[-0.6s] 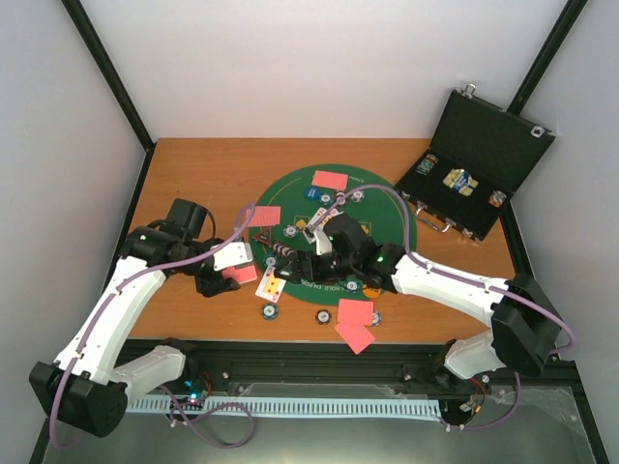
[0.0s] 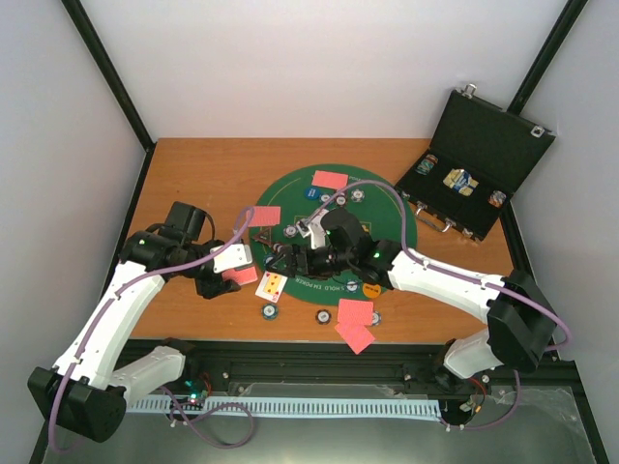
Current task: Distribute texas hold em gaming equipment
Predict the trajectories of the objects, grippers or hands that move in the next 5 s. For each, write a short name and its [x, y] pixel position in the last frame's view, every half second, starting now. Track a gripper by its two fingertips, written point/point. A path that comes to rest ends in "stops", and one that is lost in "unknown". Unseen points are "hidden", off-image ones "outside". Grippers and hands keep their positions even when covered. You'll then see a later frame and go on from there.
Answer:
red-backed playing card: [241, 276] [241, 276] [241, 277] [242, 278] [243, 278] [243, 278] [243, 277] [248, 271] [258, 267] [294, 245] [331, 236]
deck of red-backed cards: [239, 276] [239, 276] [239, 277] [239, 278] [238, 278] [238, 278] [238, 278] [238, 278] [238, 278] [234, 278] [216, 278]
robot's left gripper: [234, 263]/[239, 288] [234, 263]/[239, 289] [235, 265]/[240, 291] [234, 267]/[239, 293] [233, 267]/[238, 293] [233, 267]/[237, 293] [232, 267]/[237, 292] [231, 267]/[236, 293] [230, 267]/[235, 292] [228, 267]/[233, 292] [211, 269]/[220, 291]
robot's right gripper: [267, 267]/[290, 270] [260, 265]/[280, 268] [242, 269]/[259, 272] [230, 269]/[245, 273] [243, 271]/[252, 274] [244, 273]/[257, 277] [237, 278]/[247, 280] [251, 272]/[256, 274] [263, 269]/[263, 269] [310, 238]/[311, 238] [365, 226]/[365, 226]

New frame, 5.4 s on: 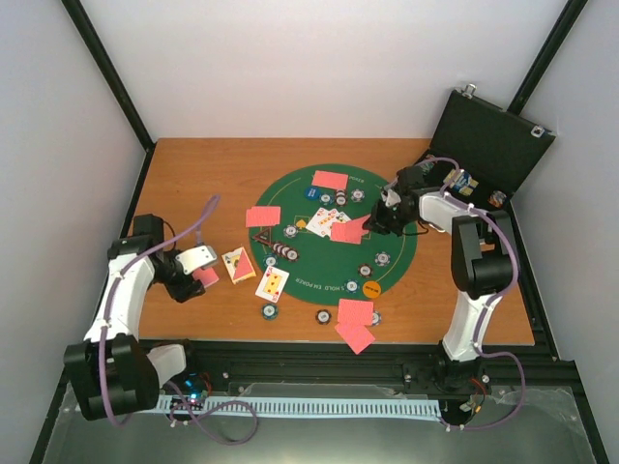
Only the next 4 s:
robot's left gripper: [191, 273]/[203, 292] [189, 274]/[201, 291] [191, 272]/[203, 287] [189, 267]/[207, 290] [186, 249]/[205, 274] [187, 215]/[216, 228] [192, 230]/[222, 232] [186, 219]/[218, 221] [183, 211]/[217, 210]
robot's right gripper: [363, 227]/[364, 228] [362, 223]/[384, 233] [372, 220]/[397, 230] [374, 229]/[403, 240] [379, 225]/[411, 235] [422, 222]/[460, 232] [440, 234]/[477, 247] [428, 219]/[465, 227] [418, 217]/[454, 217]

